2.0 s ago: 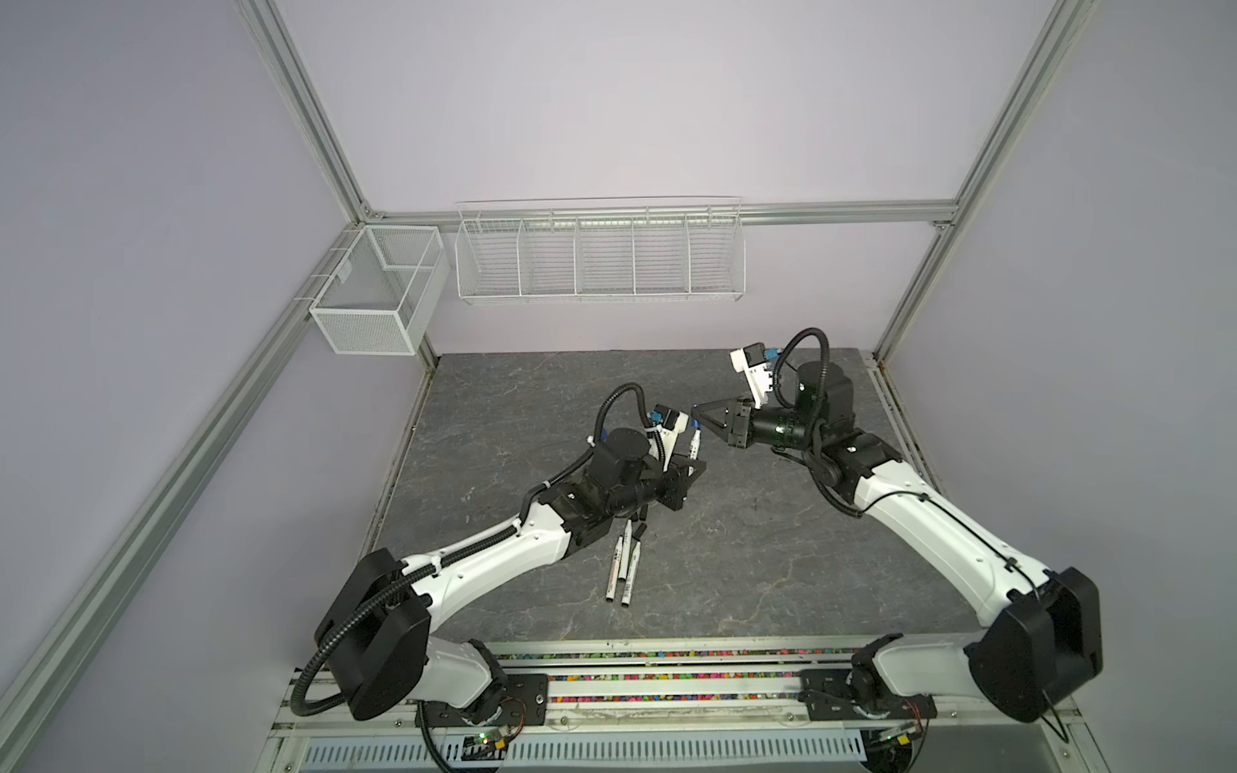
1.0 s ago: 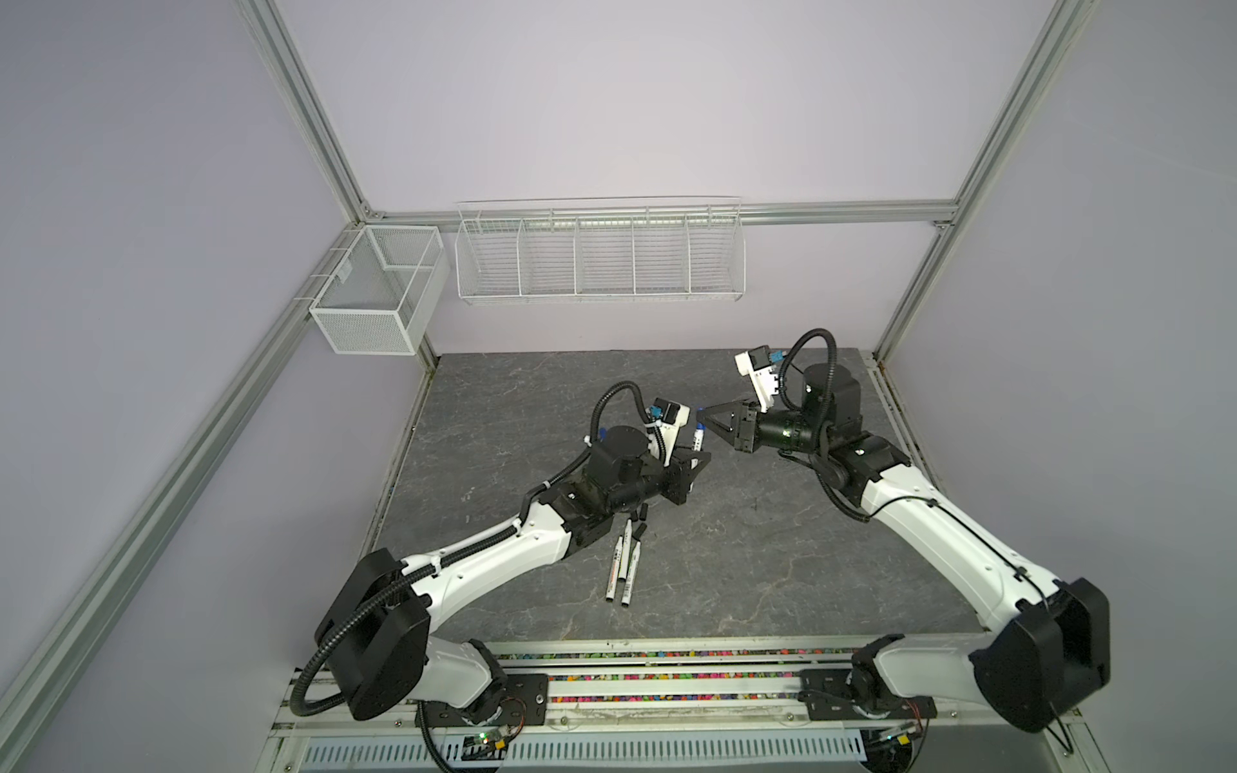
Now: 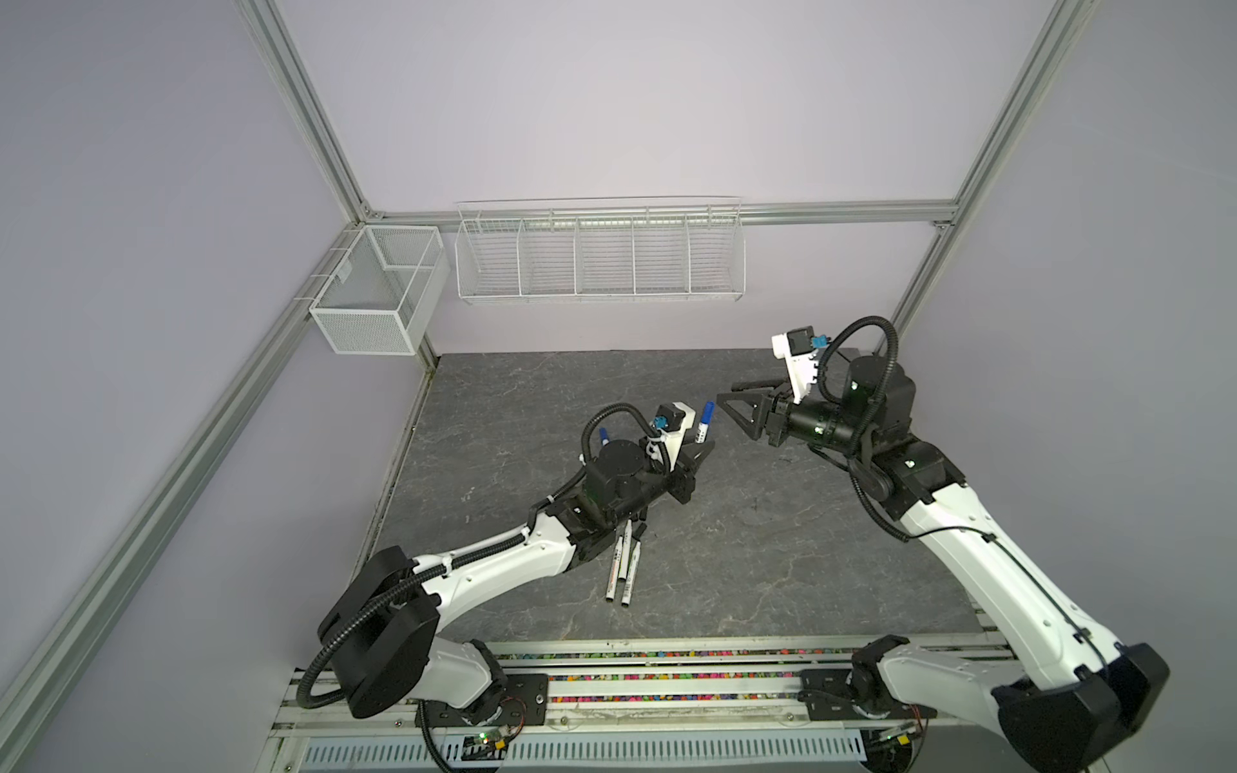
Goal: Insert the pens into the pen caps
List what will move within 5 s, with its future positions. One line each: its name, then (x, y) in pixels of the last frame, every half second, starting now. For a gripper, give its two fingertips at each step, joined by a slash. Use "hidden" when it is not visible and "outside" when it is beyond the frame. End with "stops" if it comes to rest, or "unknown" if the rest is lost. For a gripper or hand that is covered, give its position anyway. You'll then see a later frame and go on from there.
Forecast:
right gripper: (731, 386)/(717, 400) (703, 397)/(698, 406) (695, 405)/(695, 413) (697, 408)/(697, 415) (700, 405)/(700, 413) (701, 401)/(702, 411) (700, 402)/(702, 411) (695, 390)/(695, 399) (688, 379)/(687, 389) stops

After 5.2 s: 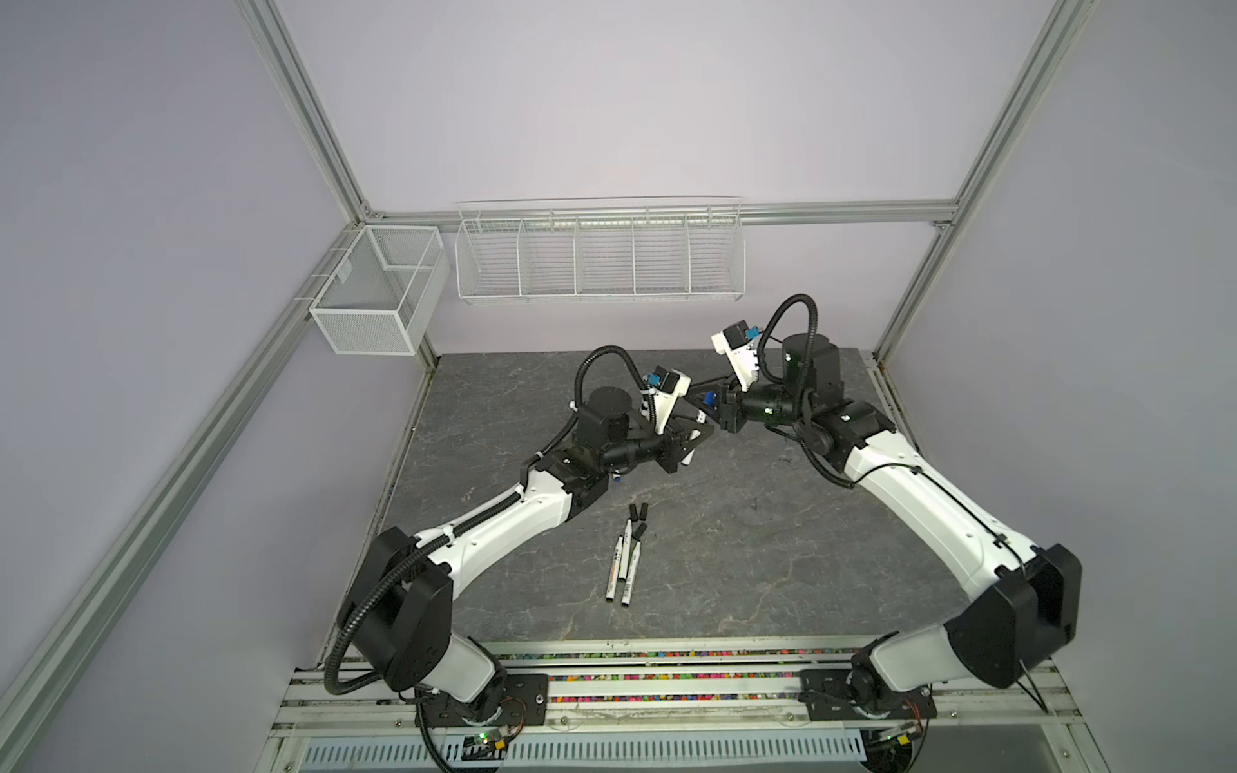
white pen with blue tip: (696, 433) (678, 443) (654, 451) (625, 458) (597, 466) stops
blue pen cap: (709, 402) (680, 412) hidden hidden hidden (584, 439) hidden hidden hidden hidden hidden
left gripper: (702, 425)/(713, 431) (681, 433)/(694, 438) (654, 443)/(667, 446) (624, 453)/(636, 454) (593, 464)/(605, 462) (584, 466)/(599, 462) (584, 464)/(601, 458) (583, 460)/(600, 454) stops
right gripper: (686, 385)/(686, 394) (721, 400)/(710, 411) (733, 410)/(720, 420) (730, 417)/(721, 425) (727, 423)/(723, 429) (727, 423)/(723, 429) (727, 423)/(723, 429) (723, 426)/(719, 433) (719, 430)/(715, 437) stops

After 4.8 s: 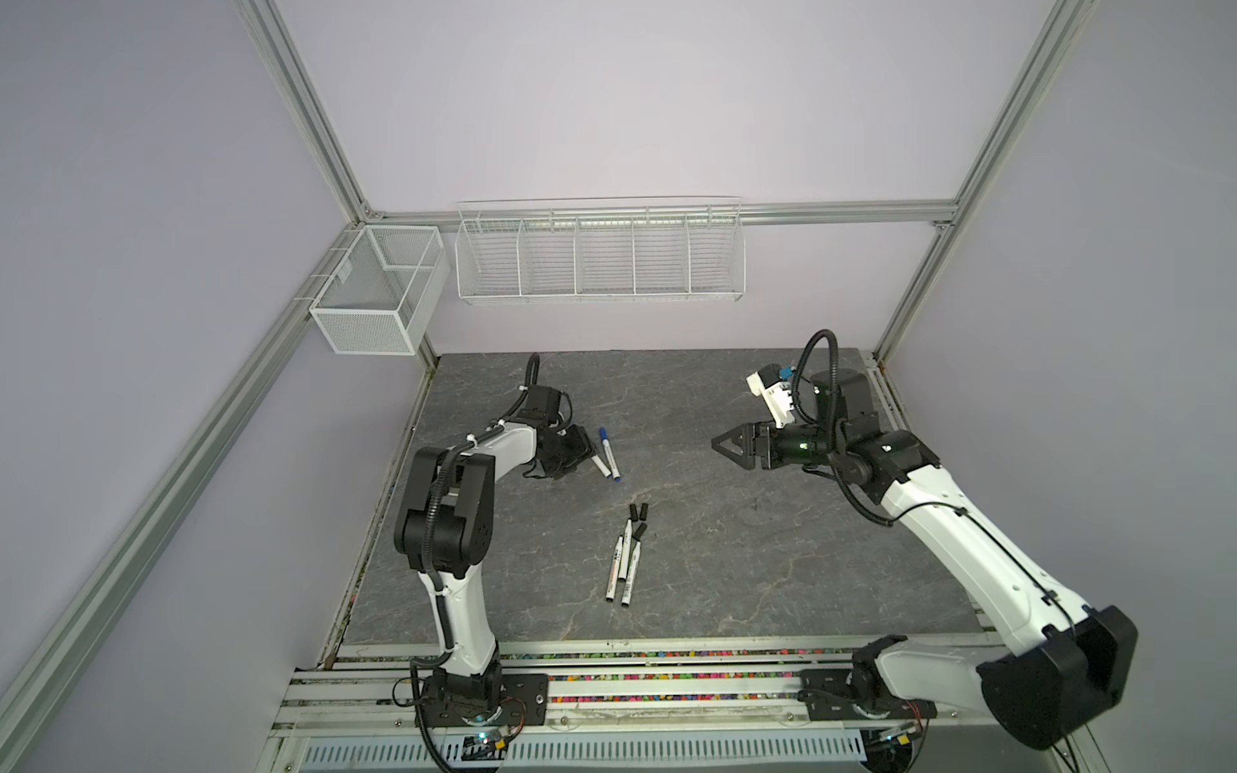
white pen with black tip: (615, 566) (615, 566) (615, 566) (615, 566) hidden hidden hidden (646, 462) (656, 461) (672, 460) (683, 457)
left gripper: (584, 456)/(593, 448) (580, 459)/(589, 451) (584, 502)/(597, 499) (585, 560)/(601, 560) (593, 582)/(610, 583) (604, 582)/(621, 584) (607, 570)/(622, 572) (627, 514)/(640, 516) (650, 478)/(661, 480) (666, 471)/(678, 475) (679, 465)/(691, 469)
right gripper: (715, 439)/(711, 444) (711, 435)/(707, 442) (712, 429)/(708, 437) (717, 429)/(713, 436) (718, 432)/(714, 438) (717, 435)/(713, 441) (717, 437)/(713, 443) (707, 434)/(703, 440) (694, 430)/(691, 436) (684, 426)/(682, 432) (679, 423)/(677, 429)

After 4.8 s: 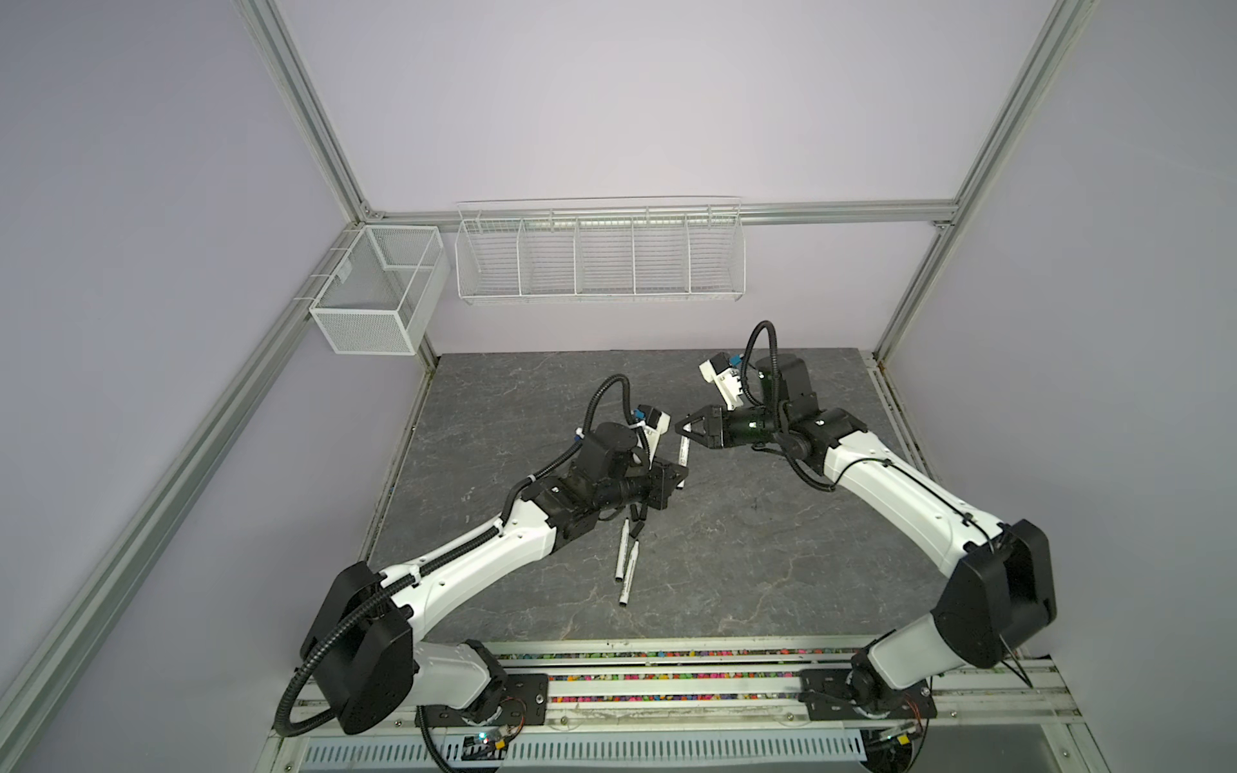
white pen with black tip: (682, 460) (683, 453) (658, 445) (580, 437) (572, 439) (568, 441) (571, 441) (598, 450) (657, 468) (676, 465) (681, 461)
black pen cap: (644, 510) (644, 510) (644, 510) (644, 510) (644, 510) (645, 511) (647, 512) hidden (692, 415) stops
left gripper: (677, 468)/(688, 472) (683, 462)/(695, 466) (666, 463)/(677, 466) (599, 477)/(611, 477) (593, 487)/(604, 487) (587, 491)/(598, 491) (587, 492)/(599, 492) (610, 490)/(622, 492) (662, 484)/(674, 489) (680, 478)/(692, 484) (687, 471)/(698, 476)
right gripper: (678, 423)/(677, 429) (681, 423)/(679, 430) (676, 436)/(674, 444) (657, 475)/(653, 483) (636, 504)/(644, 507) (640, 512)/(649, 514) (651, 513)/(659, 517) (667, 487)/(673, 492) (686, 422)/(687, 431) stops

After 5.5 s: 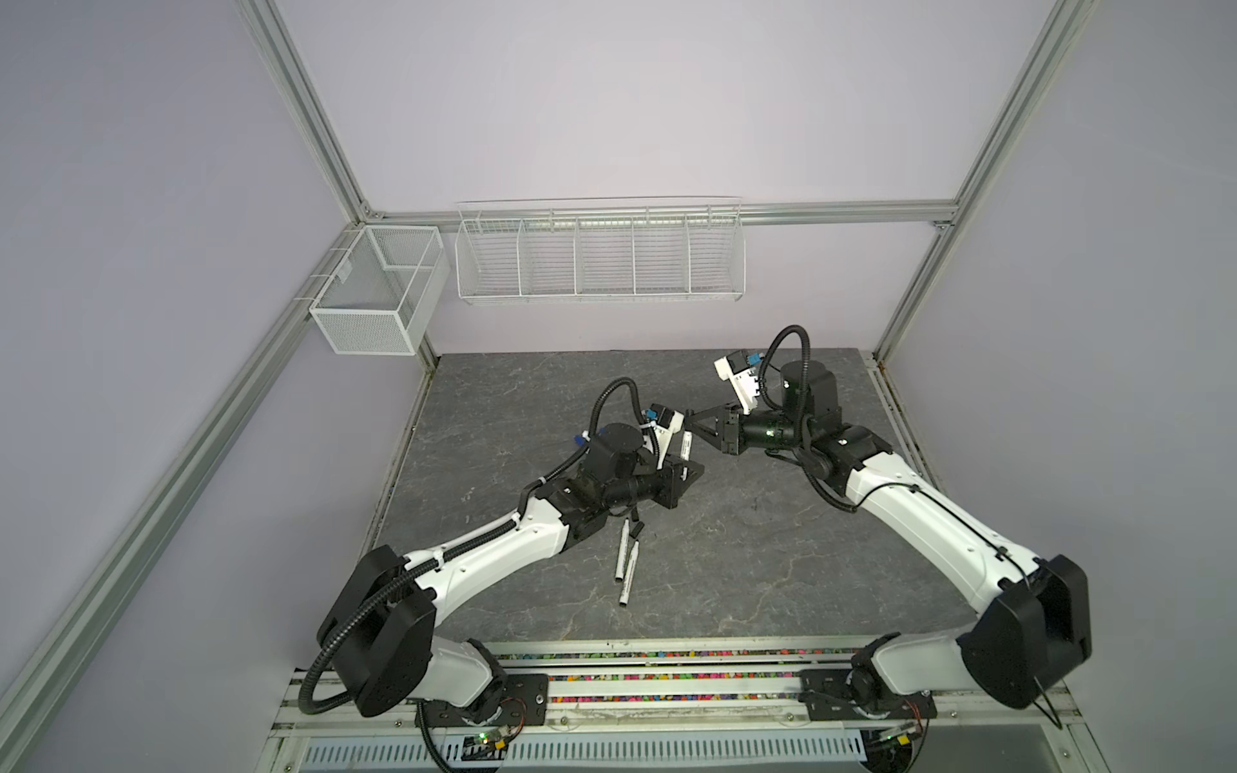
left gripper: (692, 464)/(703, 468) (695, 445)/(707, 450) (699, 451)/(710, 457) (700, 455)/(712, 461) (702, 457)/(714, 463) (703, 452)/(714, 458) (697, 444)/(708, 450) (685, 444)/(695, 450) stops
right gripper: (686, 417)/(686, 425) (707, 409)/(699, 421) (711, 403)/(701, 415) (698, 401)/(694, 411) (688, 399)/(688, 407) (685, 392)/(685, 400) (683, 384)/(683, 392) (692, 390)/(693, 398) (674, 394)/(676, 402) stops

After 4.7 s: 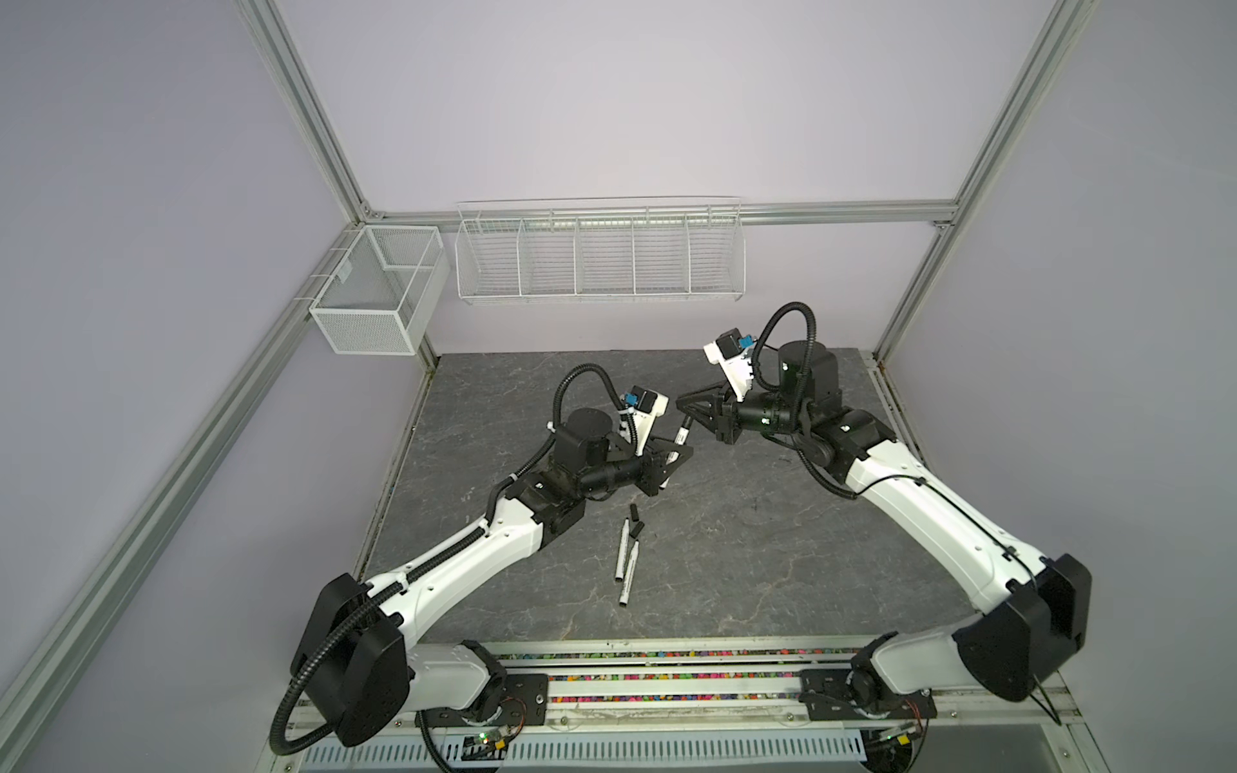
white pen with black tip: (675, 452) (675, 458) (671, 464) (613, 446) (577, 451) (578, 473) (582, 470) stops
black pen cap: (688, 419) (688, 425) (680, 429) (608, 415) (564, 406) hidden hidden hidden hidden (576, 446) (576, 446)
left gripper: (678, 446)/(688, 454) (680, 452)/(690, 458) (680, 452)/(690, 460) (621, 451)/(632, 453) (581, 462)/(593, 459) (576, 477)/(587, 473) (578, 473)/(590, 470) (576, 472)/(593, 462) (599, 514)/(617, 511) (615, 545)/(632, 547) (612, 546)/(626, 549)
right gripper: (675, 398)/(677, 406) (675, 406)/(677, 414) (667, 408)/(669, 415) (685, 427)/(682, 435) (696, 441)/(691, 449) (697, 447)/(694, 454) stops

